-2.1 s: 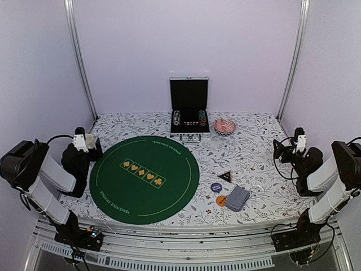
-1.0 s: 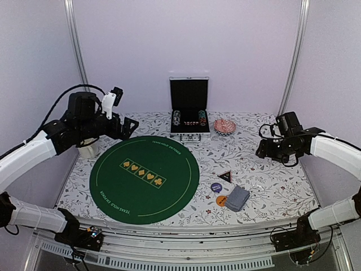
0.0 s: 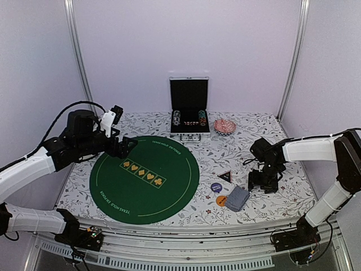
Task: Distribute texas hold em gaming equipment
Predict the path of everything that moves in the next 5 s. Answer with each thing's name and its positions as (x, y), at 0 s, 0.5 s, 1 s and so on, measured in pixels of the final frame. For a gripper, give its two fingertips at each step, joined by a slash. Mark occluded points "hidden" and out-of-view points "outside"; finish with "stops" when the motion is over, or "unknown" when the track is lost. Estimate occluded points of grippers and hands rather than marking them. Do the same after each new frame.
clear round dealer button: (257, 190) (249, 173) (213, 149) (176, 153) (173, 155) stops
robot's right gripper: (249, 190)/(265, 192) (252, 188)/(265, 190) (194, 137)/(207, 137) (170, 157)/(179, 152) (170, 158)/(178, 152) (166, 159)/(180, 149) (191, 154)/(209, 145) (212, 193)/(226, 186) (219, 202)/(228, 196) (218, 203)/(228, 197) (206, 194)/(222, 186)

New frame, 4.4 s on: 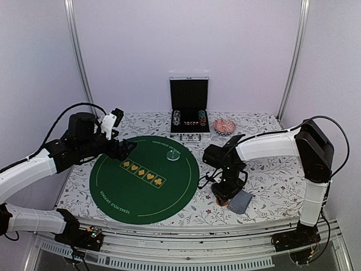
robot's right gripper: (220, 205)/(229, 198) (205, 194)/(221, 186) (210, 193)/(226, 186) (214, 190)/(224, 186) (214, 190)/(223, 187) (210, 190)/(222, 184) (209, 188)/(222, 182) (211, 186)/(220, 182) (210, 184)/(217, 180) (205, 188)/(220, 181) (209, 189)/(219, 184)

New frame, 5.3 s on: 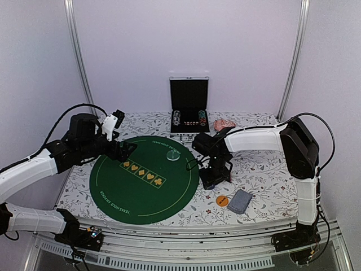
purple small blind button: (209, 185) (199, 184) (184, 186) hidden hidden hidden hidden hidden (151, 168) (150, 160) (147, 154)
robot's left gripper: (119, 135)/(136, 146) (119, 135)/(136, 146) (119, 135)/(136, 146) (117, 134)/(136, 145) (109, 130)/(129, 140) (108, 130)/(128, 139) (109, 130)/(129, 140) (110, 131)/(129, 140) (123, 135)/(136, 144) (135, 140)/(143, 149) (138, 147)/(144, 152)
robot's right gripper: (205, 188)/(215, 184) (195, 186)/(204, 183) (178, 188)/(186, 184) (170, 197)/(178, 192) (154, 205)/(162, 200) (146, 205)/(154, 200) (145, 205)/(154, 200) (148, 203)/(157, 198) (151, 179)/(160, 173) (146, 159)/(155, 150) (147, 155)/(155, 146)

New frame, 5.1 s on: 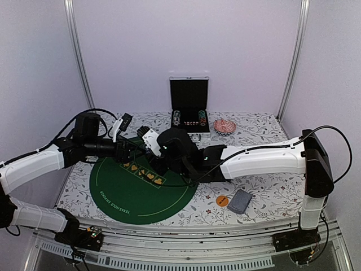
purple small blind button: (146, 152) (146, 152) (146, 151) (141, 148) (135, 144) (135, 139) (134, 139) (134, 141) (134, 143) (134, 146) (134, 148)
robot's left gripper: (139, 147)/(145, 152) (141, 148)/(144, 151) (143, 150)/(143, 150) (138, 145)/(138, 145) (132, 145)/(133, 145) (129, 136)/(129, 135) (133, 141)/(133, 141) (132, 145)/(132, 145) (128, 149)/(131, 147) (115, 137)/(126, 132) (111, 121)/(127, 118)
robot's right gripper: (146, 155)/(155, 146) (144, 157)/(153, 148) (146, 154)/(152, 148) (172, 144)/(186, 134) (195, 140)/(216, 132) (212, 147)/(232, 141) (210, 153)/(230, 147) (208, 157)/(228, 150) (207, 156)/(227, 148) (202, 157)/(223, 149) (206, 197)/(225, 187)

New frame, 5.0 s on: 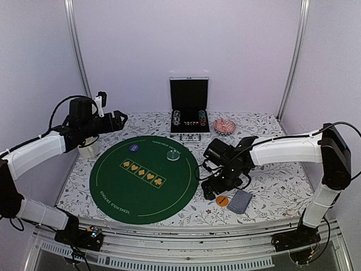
orange big blind button: (222, 200) (222, 200) (222, 201) (220, 202) (216, 205) (211, 208) (206, 211) (205, 212) stops
robot's right gripper: (206, 197)/(225, 187) (208, 206)/(227, 195) (214, 205)/(228, 196) (214, 204)/(224, 198) (211, 203)/(219, 198) (195, 216)/(211, 202) (197, 218)/(210, 207) (200, 217)/(211, 208) stops

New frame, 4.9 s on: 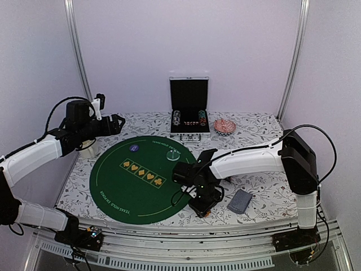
orange big blind button: (204, 212) (191, 213) (147, 232) (96, 252) (95, 252) (95, 252) (95, 253) (94, 254) (93, 255) (95, 256) (96, 255)
robot's left gripper: (108, 123)/(125, 121) (108, 123)/(125, 121) (110, 123)/(125, 121) (123, 140)/(136, 139) (120, 151)/(133, 151) (124, 206)/(138, 216) (88, 248)/(101, 257) (87, 253)/(102, 261) (90, 252)/(101, 259) (105, 249)/(111, 253) (115, 243)/(121, 247)
robot's right gripper: (200, 216)/(209, 208) (200, 213)/(208, 206) (197, 202)/(204, 196) (190, 194)/(197, 188) (187, 192)/(195, 185) (191, 195)/(201, 187) (197, 193)/(205, 184) stops

